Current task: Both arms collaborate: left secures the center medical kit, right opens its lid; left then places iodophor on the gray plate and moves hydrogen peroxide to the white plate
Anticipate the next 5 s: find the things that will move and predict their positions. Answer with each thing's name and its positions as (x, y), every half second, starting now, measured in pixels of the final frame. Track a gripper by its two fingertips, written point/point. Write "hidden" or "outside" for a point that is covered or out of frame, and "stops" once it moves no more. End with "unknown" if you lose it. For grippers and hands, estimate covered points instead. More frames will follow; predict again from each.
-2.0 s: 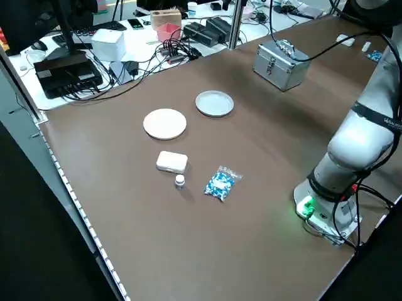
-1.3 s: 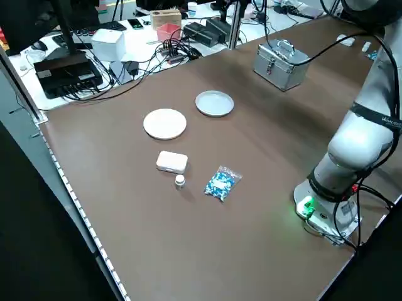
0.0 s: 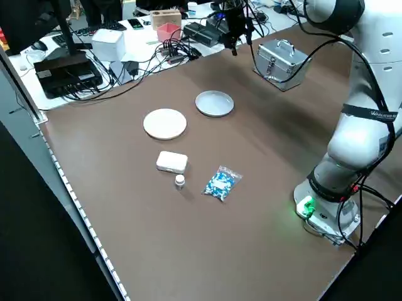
black two-finger gripper: (235, 55)/(250, 44) (238, 56)/(252, 45) (241, 58)/(254, 45) (243, 59)/(256, 46) (246, 60)/(258, 47) (248, 61)/(260, 49) (250, 62)/(261, 50) (251, 62)/(262, 50) (252, 62)/(262, 50) (252, 62)/(262, 50) (254, 67)/(264, 54)

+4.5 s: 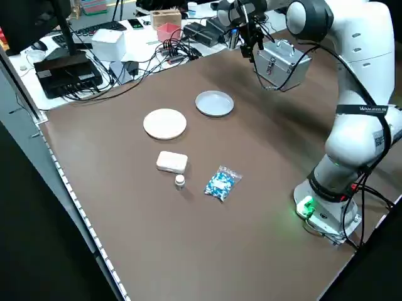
black two-finger gripper: (252, 62)/(262, 50) (254, 67)/(264, 55) (257, 68)/(261, 57) (261, 69)/(264, 59) (265, 69)/(270, 61) (270, 70)/(276, 63) (272, 70)/(279, 64) stops

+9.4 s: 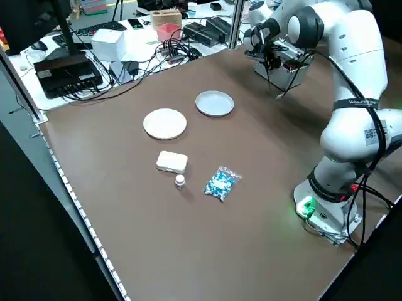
silver medical kit lid: (286, 47) (288, 46) (289, 44) (291, 42) (294, 41) (297, 40) (300, 39) (302, 38) stops
black two-finger gripper: (273, 71)/(279, 65) (272, 71)/(279, 65) (272, 71)/(279, 66) (274, 72)/(282, 67) (278, 71)/(289, 67) (277, 64)/(291, 62) (277, 56)/(293, 57) (279, 53)/(295, 55) (283, 53)/(297, 57) (288, 53)/(299, 58) (289, 56)/(300, 60)

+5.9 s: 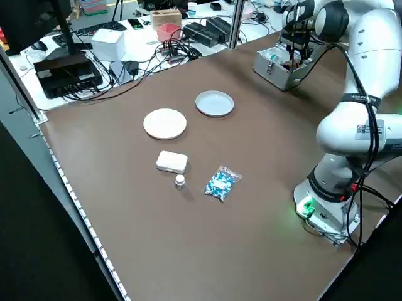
brown iodophor bottle with red cap: (291, 66) (291, 66) (291, 66) (291, 66) (289, 63) (285, 55) (282, 47) (271, 42) (252, 38) (236, 37) (222, 43)
black two-finger gripper: (291, 61)/(301, 65) (292, 62)/(302, 66) (292, 63)/(302, 66) (292, 64)/(301, 67) (291, 61)/(297, 64) (287, 52)/(293, 56) (283, 43)/(289, 48) (272, 37)/(279, 41) (254, 33)/(261, 37) (238, 33)/(244, 37) (224, 38)/(230, 43)

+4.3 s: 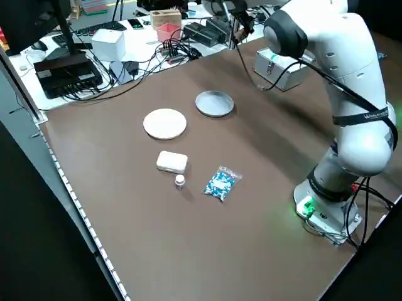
brown iodophor bottle with red cap: (240, 36) (227, 41) (220, 49) (217, 54) hidden hidden hidden hidden (217, 98) stops
black two-finger gripper: (242, 31)/(249, 34) (229, 36)/(235, 41) (221, 45)/(227, 49) (218, 58)/(223, 63) (216, 77)/(221, 82) (215, 89)/(221, 94) (214, 97)/(221, 102) (213, 95)/(223, 101) (212, 91)/(224, 98) (220, 69)/(230, 74) (225, 53)/(234, 56)

